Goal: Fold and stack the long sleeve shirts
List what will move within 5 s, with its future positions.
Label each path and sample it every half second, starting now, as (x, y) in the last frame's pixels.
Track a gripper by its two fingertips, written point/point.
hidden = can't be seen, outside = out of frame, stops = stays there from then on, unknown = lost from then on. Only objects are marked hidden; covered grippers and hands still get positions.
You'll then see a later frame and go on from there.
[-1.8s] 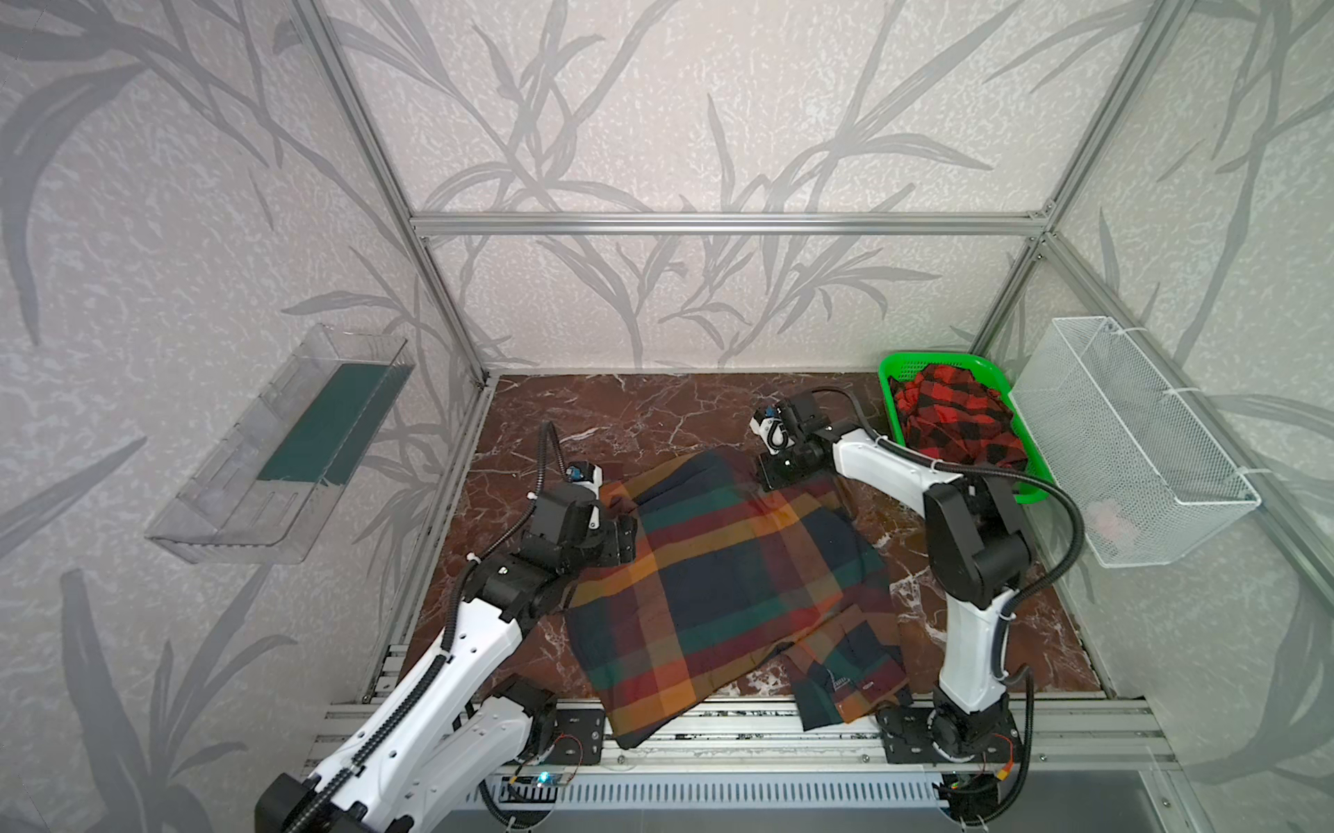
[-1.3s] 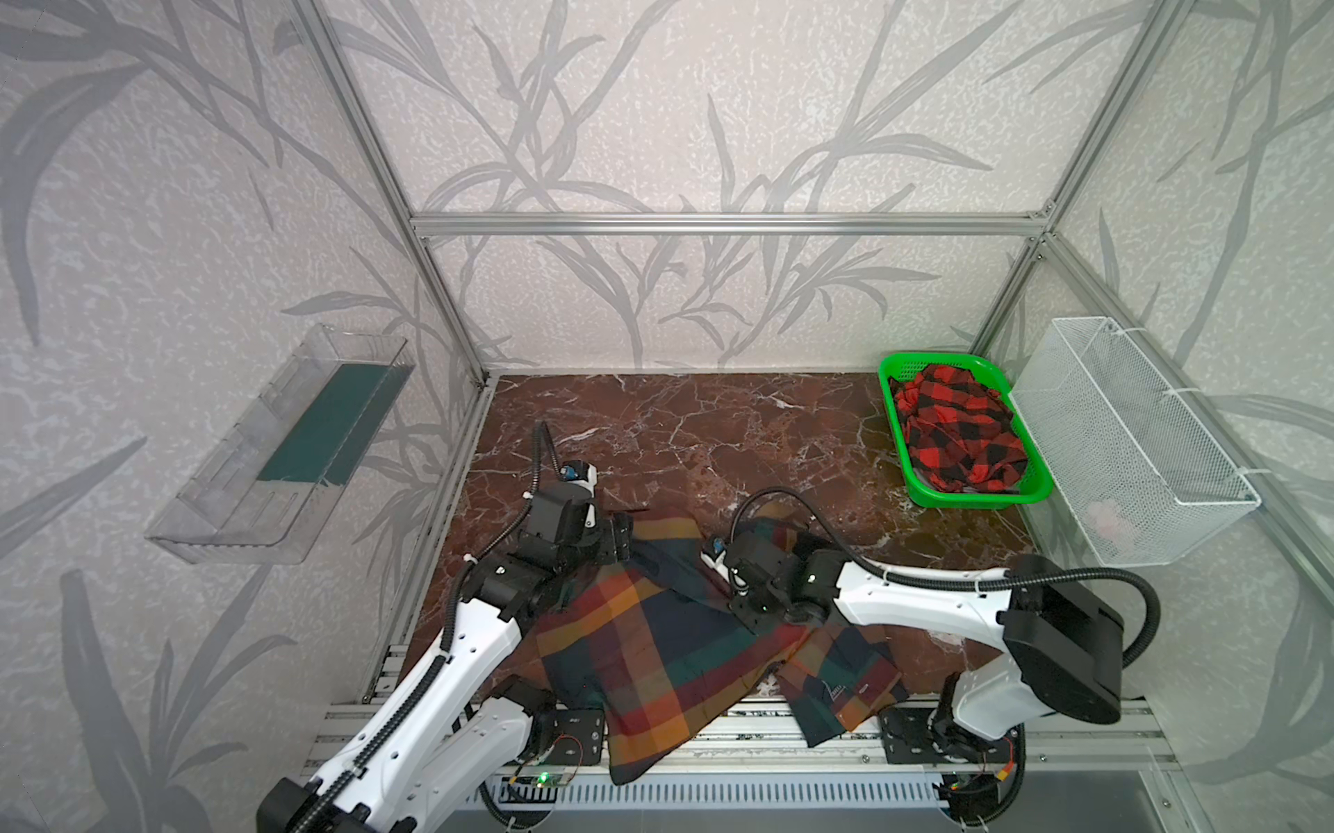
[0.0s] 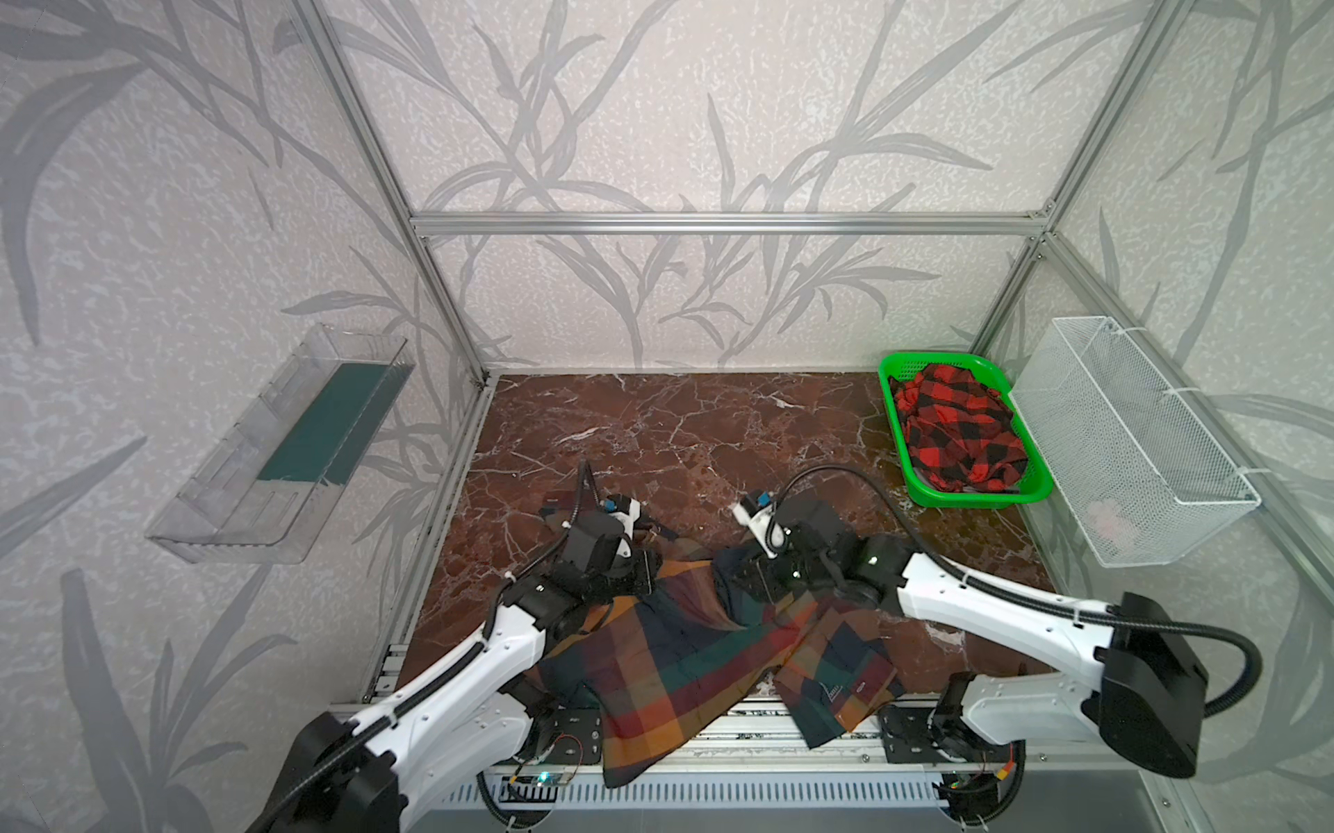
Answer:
multicolour plaid long sleeve shirt: (713, 648) (725, 639) (723, 641) (730, 636) (730, 639) (733, 635) (733, 628) (718, 637) (721, 638) stops
left gripper: (654, 558)/(650, 591) (659, 569)/(644, 608) (661, 569)/(646, 612) (667, 580)/(652, 619) (664, 582)/(650, 622) (671, 574)/(658, 615) (689, 577)/(675, 615) (678, 601)/(662, 636) stops
right gripper: (740, 577)/(755, 596) (690, 510)/(709, 533) (702, 539)/(717, 556) (775, 501)/(788, 518) (778, 525)/(791, 539) (806, 521)/(818, 536) (842, 564)/(855, 587) (807, 622)/(827, 656) (767, 581)/(784, 607) (725, 558)/(742, 577) (746, 534)/(760, 550)

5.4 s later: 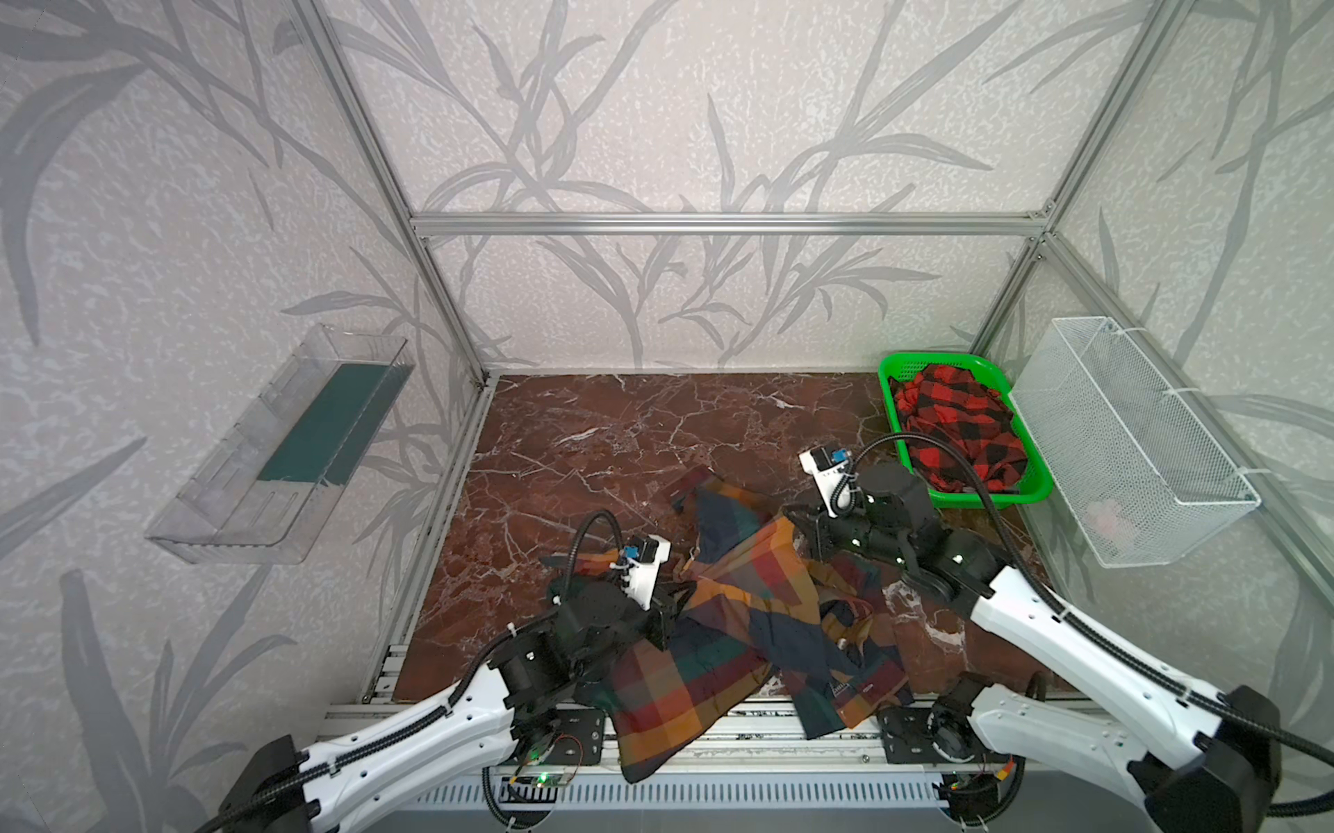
multicolour plaid long sleeve shirt: (740, 631) (740, 631) (739, 630) (738, 629) (738, 629) (740, 604) (750, 565) stops
left gripper: (694, 585)/(675, 623) (690, 600)/(673, 635) (683, 606)/(668, 640) (676, 612)/(663, 646) (675, 614)/(663, 648) (708, 558)/(696, 591) (722, 507)/(714, 541) (716, 528)/(709, 555) (700, 565)/(694, 588) (691, 587)/(686, 608) (688, 587)/(680, 607)
right gripper: (788, 512)/(798, 527) (803, 541)/(813, 566) (788, 515)/(797, 536) (773, 488)/(782, 506) (767, 475)/(775, 492) (783, 374)/(787, 390) (805, 300)/(807, 317) (791, 337)/(796, 356) (787, 415)/(792, 435) (789, 457)/(796, 477) (797, 449)/(805, 466)

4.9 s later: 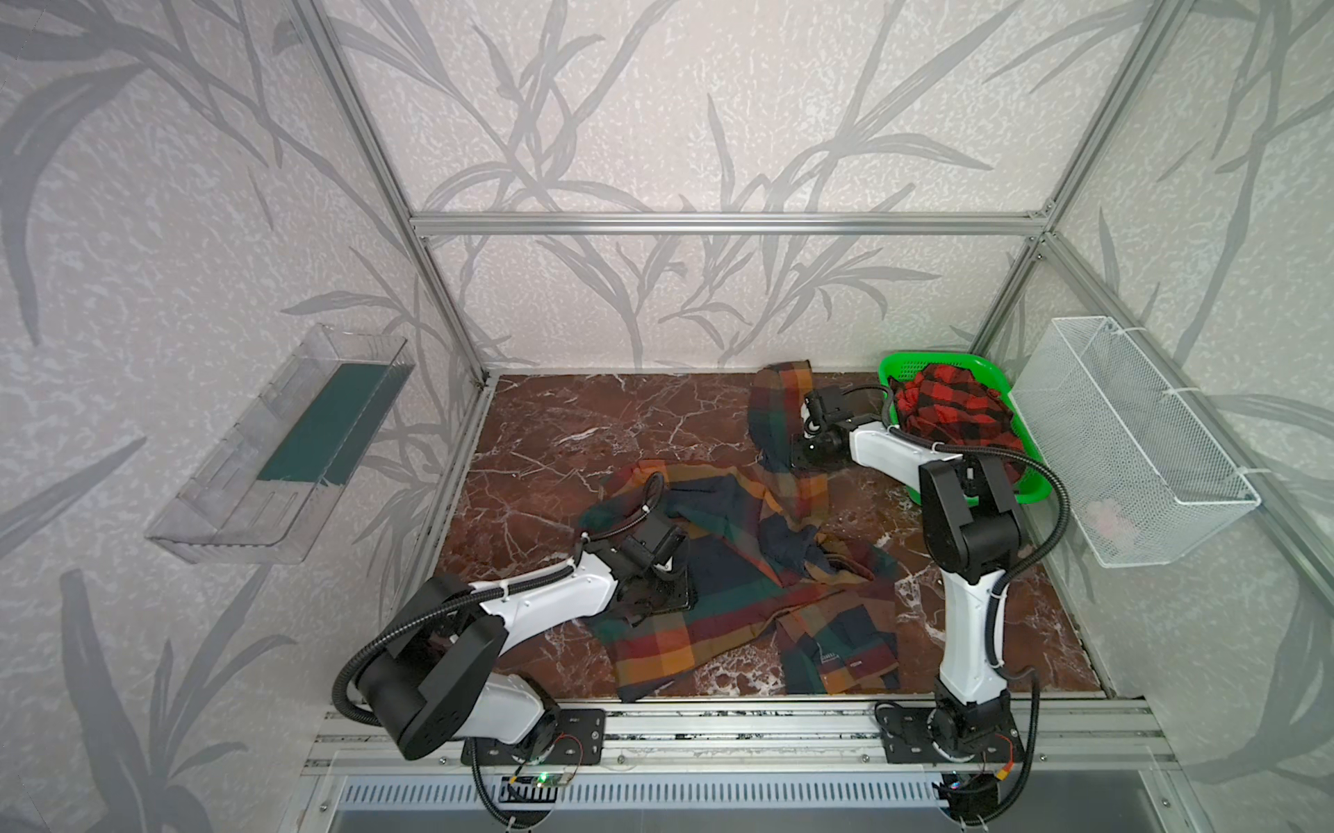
multicolour plaid long sleeve shirt: (744, 562) (728, 559) (711, 555) (696, 548) (696, 548) (696, 550) (703, 547) (710, 541) (718, 538) (722, 539) (742, 548)
left gripper: (692, 587)/(688, 608) (673, 588)/(650, 605) (654, 589)/(613, 601) (642, 577)/(594, 585) (642, 564)/(594, 573) (642, 564)/(594, 573) (643, 567)/(595, 575) (644, 568)/(597, 576) (644, 563)/(600, 572) (641, 561)/(595, 569) (632, 550)/(586, 560)
right gripper: (798, 448)/(807, 464) (790, 455)/(799, 471) (781, 462)/(791, 478) (790, 435)/(798, 450) (794, 432)/(804, 449) (761, 479)/(775, 504) (774, 479)/(785, 499) (785, 470)/(793, 484) (808, 479)/(817, 494) (796, 501)/(806, 517) (825, 526)/(839, 541)

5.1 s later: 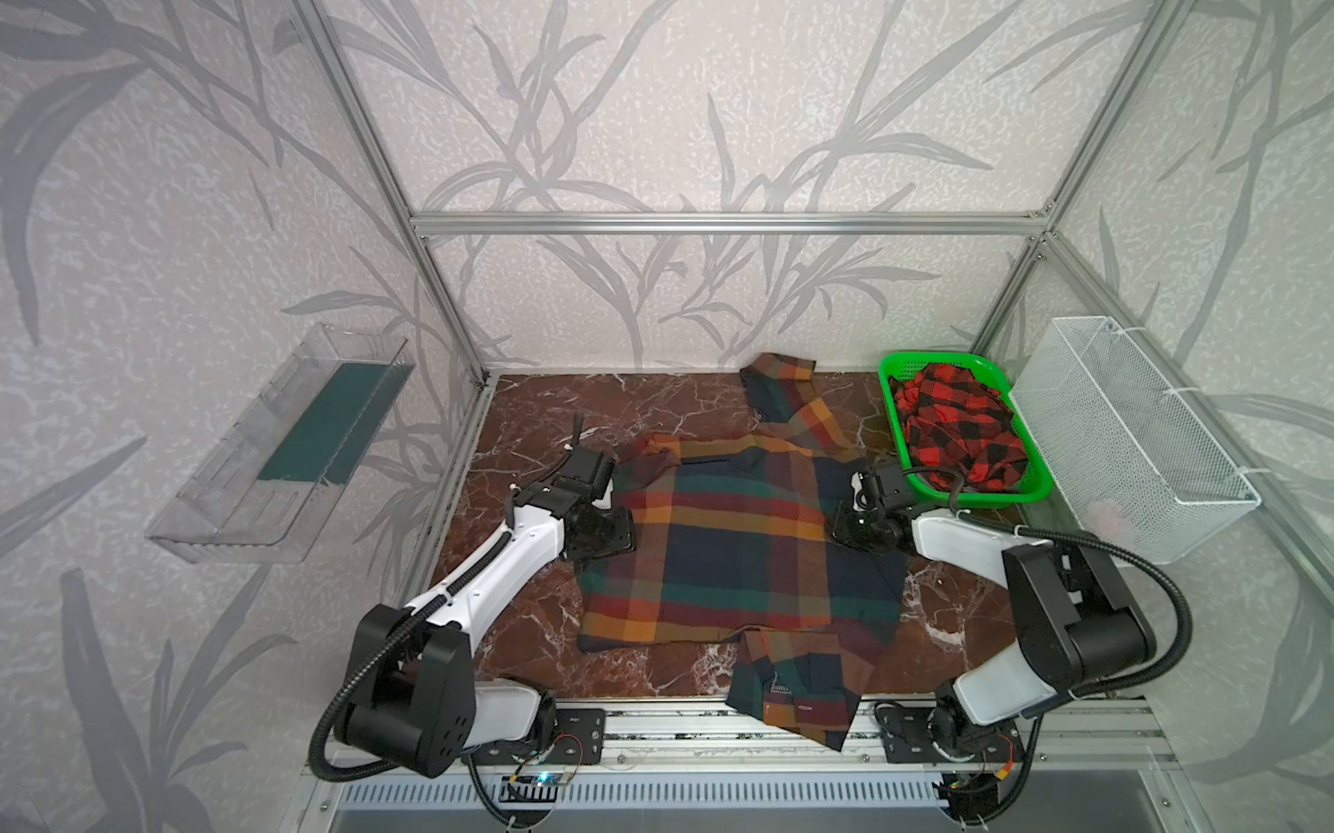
multicolour plaid long sleeve shirt: (746, 550) (744, 553) (742, 553) (740, 553) (736, 550) (730, 544) (730, 544) (729, 544) (728, 544) (722, 537) (716, 529)
left gripper: (630, 548)/(584, 558) (656, 461)/(618, 471) (656, 440)/(620, 450) (649, 436)/(614, 444) (640, 430)/(605, 436) (617, 414)/(586, 419) (609, 438)/(576, 444) (609, 446)/(578, 452) (606, 446)/(579, 454) (589, 440)/(570, 447) (572, 441)/(558, 447)
right gripper: (834, 531)/(848, 546) (808, 522)/(819, 546) (797, 532)/(808, 557) (791, 547)/(803, 570) (785, 557)/(797, 580) (780, 550)/(792, 575) (772, 558)/(787, 581) (767, 560)/(783, 583) stops

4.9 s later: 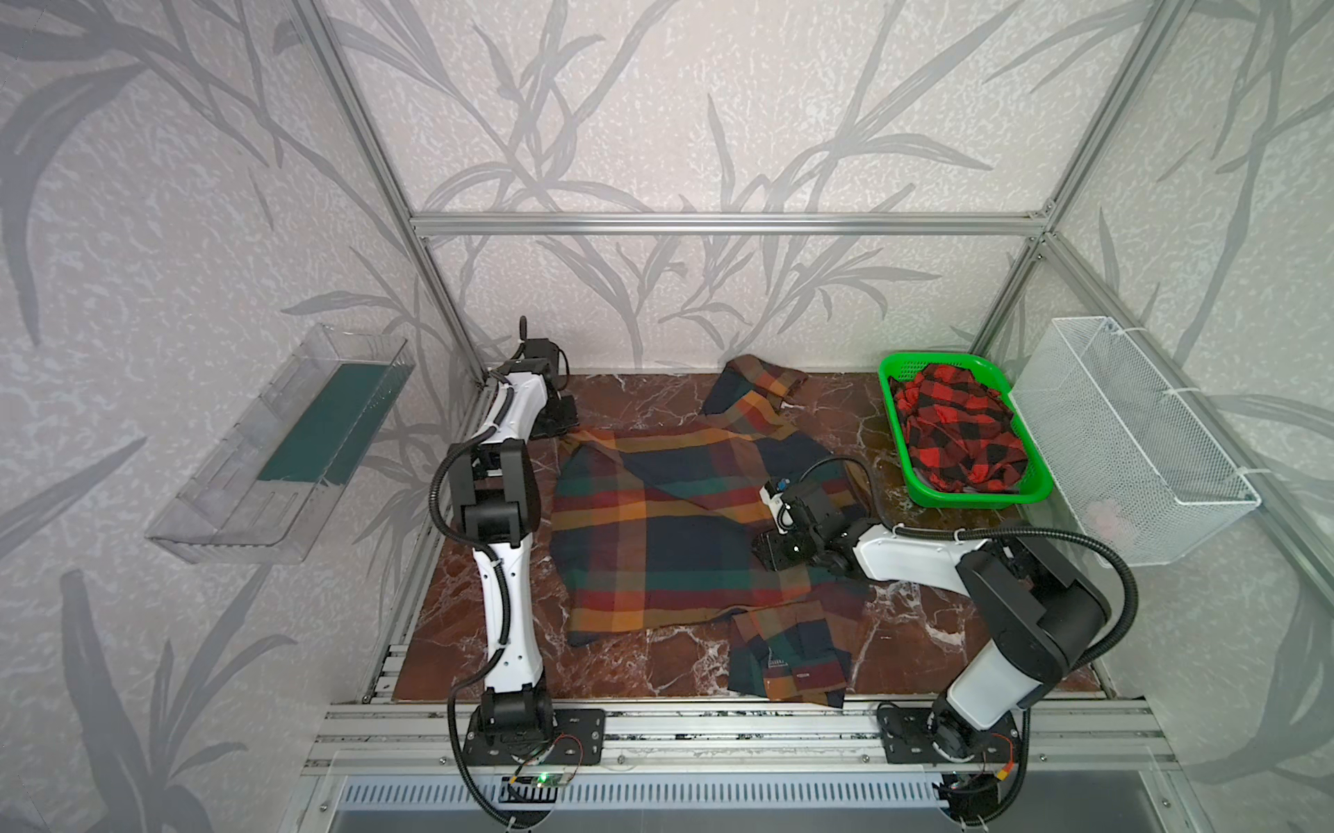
left gripper: (569, 433)/(557, 437) (582, 473)/(562, 485) (595, 513)/(568, 532) (604, 559)/(573, 582) (608, 613)/(576, 637) (604, 641)/(575, 666) (596, 648)/(577, 667) (592, 655)/(575, 673) (594, 635)/(571, 654) (596, 639)/(573, 657) (615, 593)/(603, 623)
right gripper: (757, 546)/(771, 571) (781, 580)/(797, 607) (806, 614)/(822, 644) (826, 642)/(841, 673) (837, 658)/(850, 689) (842, 662)/(855, 693) (845, 647)/(855, 671) (862, 576)/(868, 589) (911, 512)/(915, 521) stops

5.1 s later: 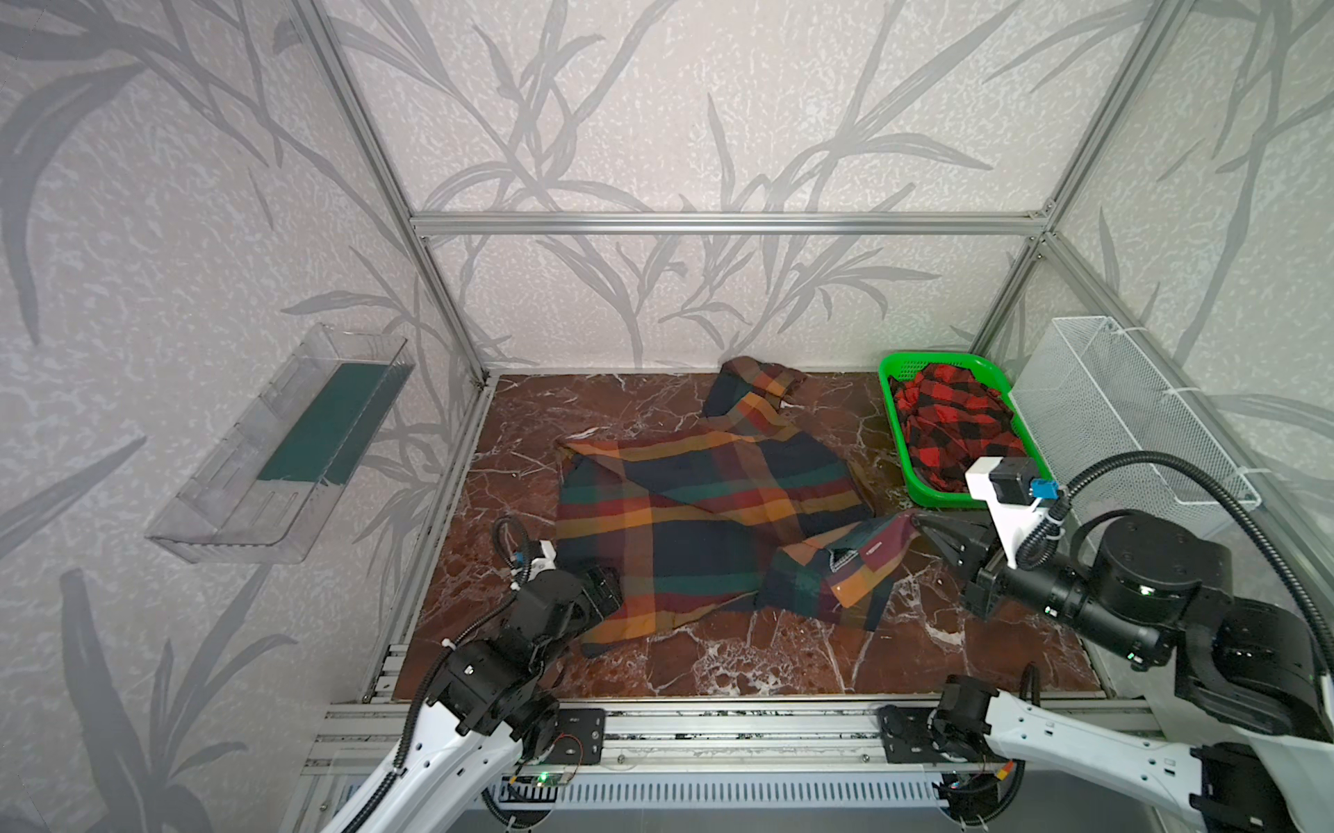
multicolour plaid long sleeve shirt: (725, 523) (725, 523) (725, 523) (725, 523) (729, 520) (738, 512) (753, 504) (732, 519) (738, 511) (744, 503) (750, 498)
left gripper: (619, 581)/(611, 614) (625, 610)/(590, 643) (606, 643)/(578, 670) (597, 650)/(575, 671) (589, 646)/(573, 663) (575, 633)/(563, 646) (575, 583)/(565, 596) (579, 650)/(567, 660) (583, 622)/(571, 632) (587, 593)/(575, 604) (592, 583)/(579, 594)
right gripper: (913, 516)/(917, 525) (913, 516)/(917, 525) (908, 516)/(912, 525) (905, 515)/(909, 523) (923, 507)/(927, 516) (969, 489)/(973, 498) (1000, 483)/(1005, 491) (998, 485)/(1003, 494) (983, 456)/(987, 465) (967, 427)/(971, 437) (967, 410)/(971, 421)

